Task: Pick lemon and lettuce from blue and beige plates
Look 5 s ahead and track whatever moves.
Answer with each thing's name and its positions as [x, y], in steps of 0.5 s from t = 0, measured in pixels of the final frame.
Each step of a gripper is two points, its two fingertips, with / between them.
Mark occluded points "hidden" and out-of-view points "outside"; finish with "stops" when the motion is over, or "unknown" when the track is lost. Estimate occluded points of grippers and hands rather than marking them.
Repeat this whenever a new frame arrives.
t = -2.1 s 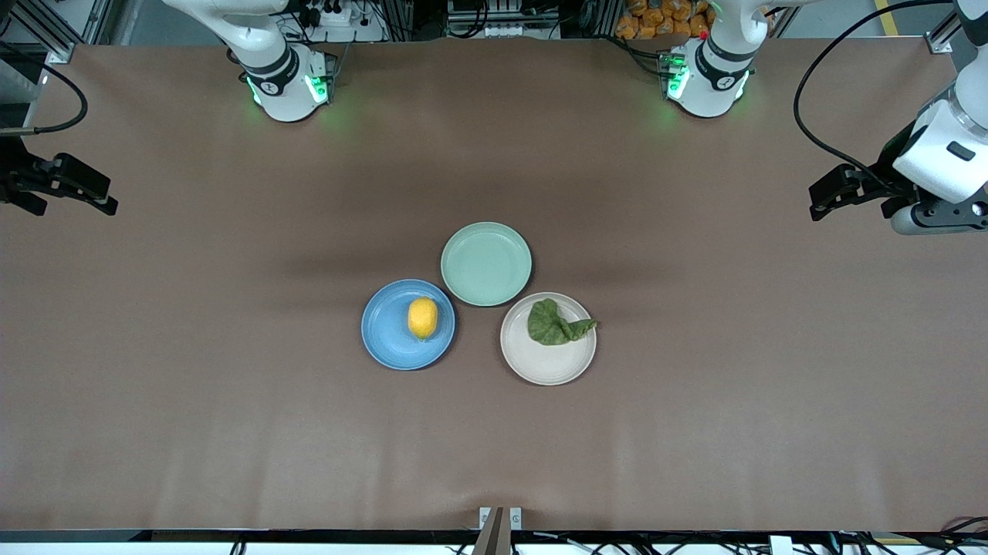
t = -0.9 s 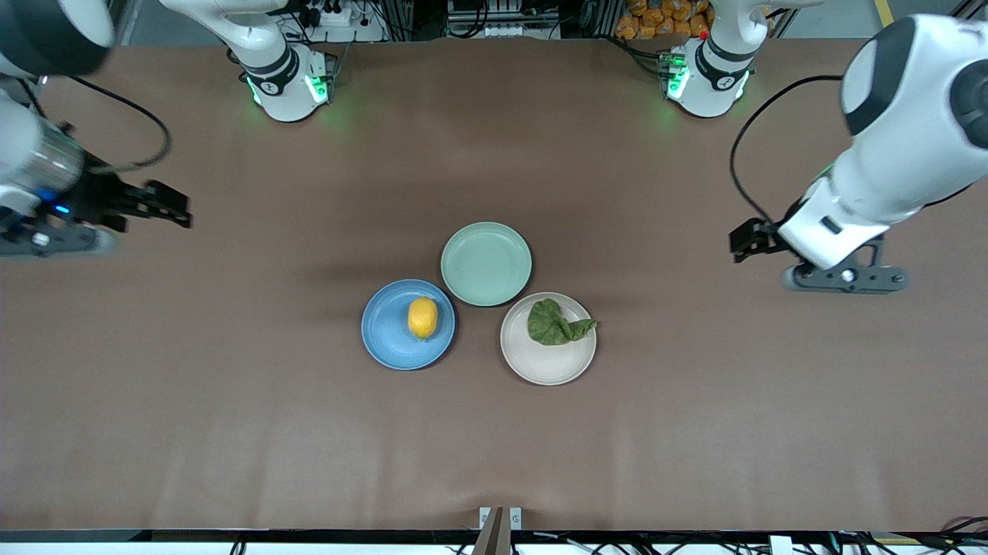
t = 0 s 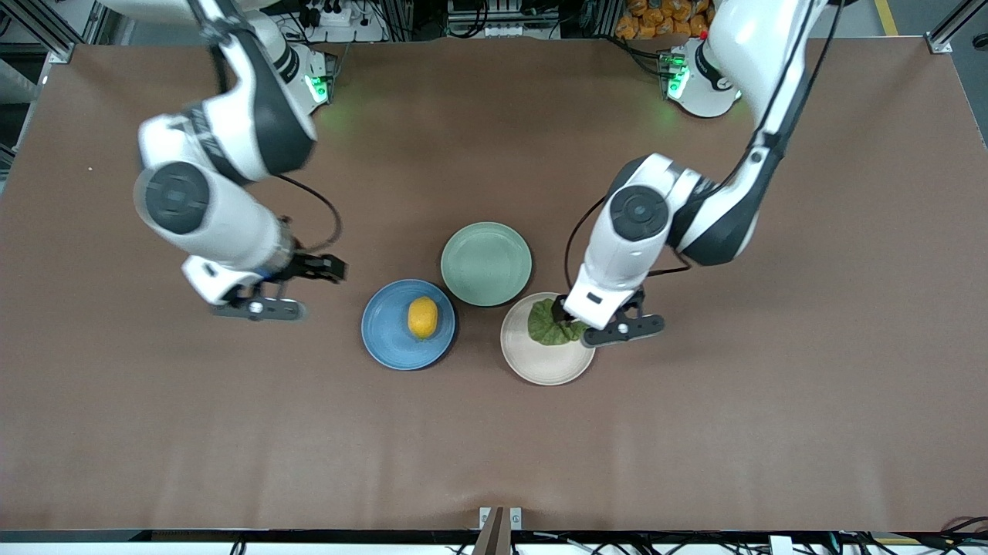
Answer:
yellow lemon: [423, 318] [423, 318] [423, 318] [423, 318] [424, 320] [426, 322] [428, 324] [375, 338] [321, 352] [268, 361] [228, 361]
green lettuce leaf: [556, 324] [556, 324] [556, 324] [556, 324] [565, 326] [599, 334] [633, 342] [653, 342] [673, 342] [685, 342] [685, 342]
robot's left gripper: [567, 322]/[613, 313] [545, 328]/[585, 316] [541, 324]/[575, 314] [546, 323]/[571, 316] [558, 321]/[559, 320] [564, 332]/[565, 331] [631, 333]/[632, 332] [713, 329]/[714, 329] [717, 329]/[729, 326] [735, 329]/[785, 316] [780, 292]/[838, 275]
robot's right gripper: [285, 275]/[336, 278] [350, 301]/[395, 308] [364, 317]/[406, 325] [385, 320]/[424, 331] [412, 307]/[451, 318] [414, 312]/[447, 321] [420, 318]/[445, 324] [400, 328]/[426, 336] [322, 345]/[350, 352] [255, 358]/[284, 361] [213, 360]/[240, 359]

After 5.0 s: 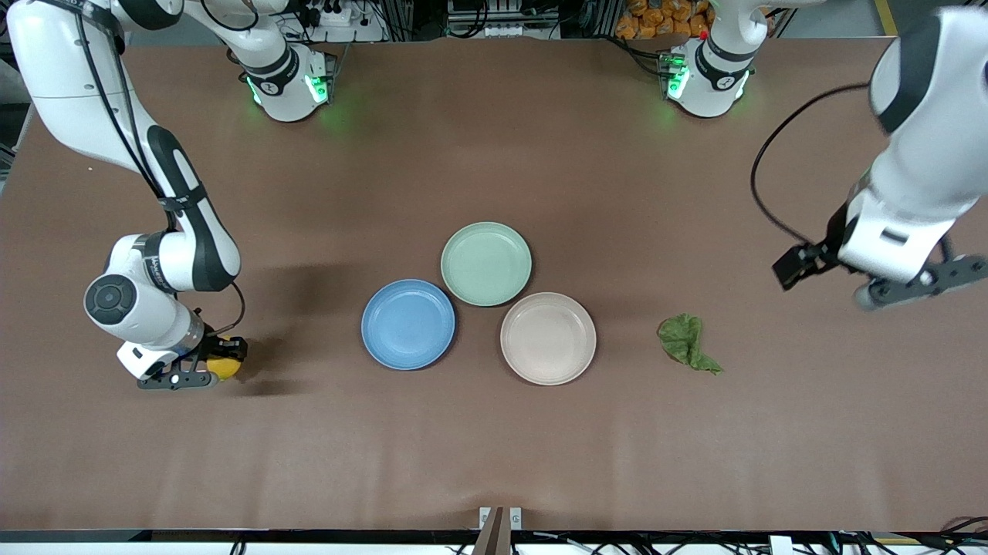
robot's left gripper: [785, 286]/[844, 270] [821, 241]/[885, 227] [833, 221]/[896, 208] [844, 208]/[907, 198] [825, 208]/[888, 204] [819, 217]/[882, 213] [802, 220]/[866, 216] [805, 221]/[869, 217] [812, 222]/[876, 217] stops
robot's right gripper: [212, 360]/[239, 358] [208, 358]/[244, 356] [190, 342]/[235, 339] [193, 278]/[238, 274] [179, 263]/[228, 259] [119, 238]/[177, 235] [49, 220]/[115, 217] [32, 216]/[100, 213] stops

